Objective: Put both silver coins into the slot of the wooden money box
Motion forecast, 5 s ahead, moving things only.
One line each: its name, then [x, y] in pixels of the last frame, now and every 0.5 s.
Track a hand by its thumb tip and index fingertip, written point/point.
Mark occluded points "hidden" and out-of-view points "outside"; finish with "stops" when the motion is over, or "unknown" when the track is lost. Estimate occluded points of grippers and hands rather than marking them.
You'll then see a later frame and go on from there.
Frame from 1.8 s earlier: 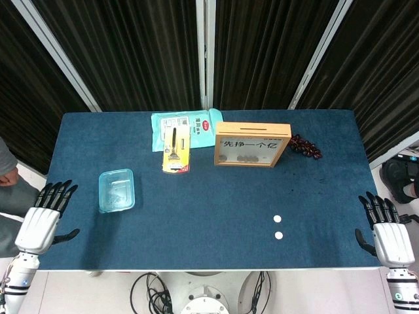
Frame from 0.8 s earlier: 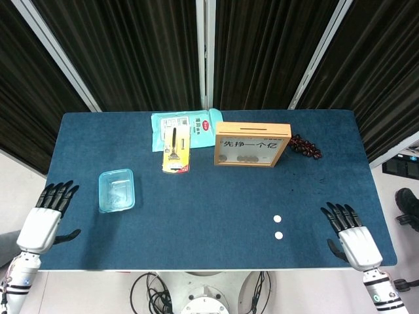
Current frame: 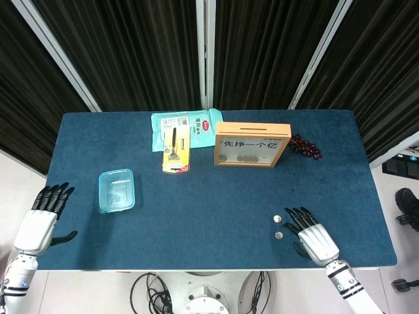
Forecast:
silver coin: [279, 235] [279, 235] [279, 235] [279, 235] [280, 236] [282, 238] [282, 238] [282, 238] [282, 216] [280, 184] [266, 138]
right robot hand: [295, 243]/[283, 225] [288, 246]/[278, 228] [287, 246]/[277, 231] [286, 246]/[276, 232] [285, 243]/[278, 234] [284, 241]/[280, 236] [282, 241]/[279, 235] [282, 240]/[280, 235] [283, 218]/[281, 214] [281, 186]/[280, 182] [268, 140]/[267, 136]

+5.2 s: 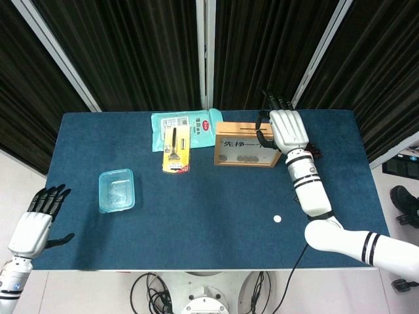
silver coin: [257, 130] [254, 124] [256, 127] [252, 138] [243, 156] stops
right robot hand: [258, 132]/[257, 128] [255, 126]/[255, 122] [257, 129]/[257, 125] [256, 129]/[255, 116] [262, 139]/[257, 108] [287, 190]/[276, 162] [302, 224]/[289, 199] [293, 227]/[282, 209] [286, 226]/[275, 210] [284, 226]/[274, 213] [284, 226]/[275, 215]

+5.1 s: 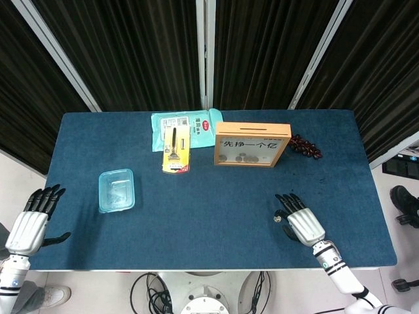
silver coin: [277, 218] [277, 218] [278, 220] [280, 221] [280, 220] [280, 221] [282, 210] [285, 181] [277, 131] [257, 124] [256, 126]
right robot hand: [284, 226]/[275, 215] [283, 225]/[275, 215] [282, 224]/[277, 216] [281, 223]/[278, 218] [282, 222]/[278, 217] [282, 223]/[279, 219] [285, 211]/[282, 207] [288, 182]/[285, 178] [280, 133]/[278, 129] [260, 125]/[258, 121] [258, 128]/[257, 123]

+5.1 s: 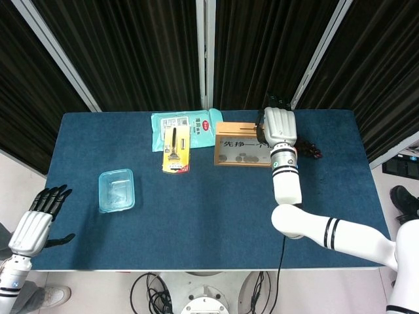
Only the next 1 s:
silver coin: [256, 127] [257, 129] [244, 158]
right robot hand: [258, 128]/[257, 124] [258, 130]/[257, 126] [260, 131]/[261, 98]

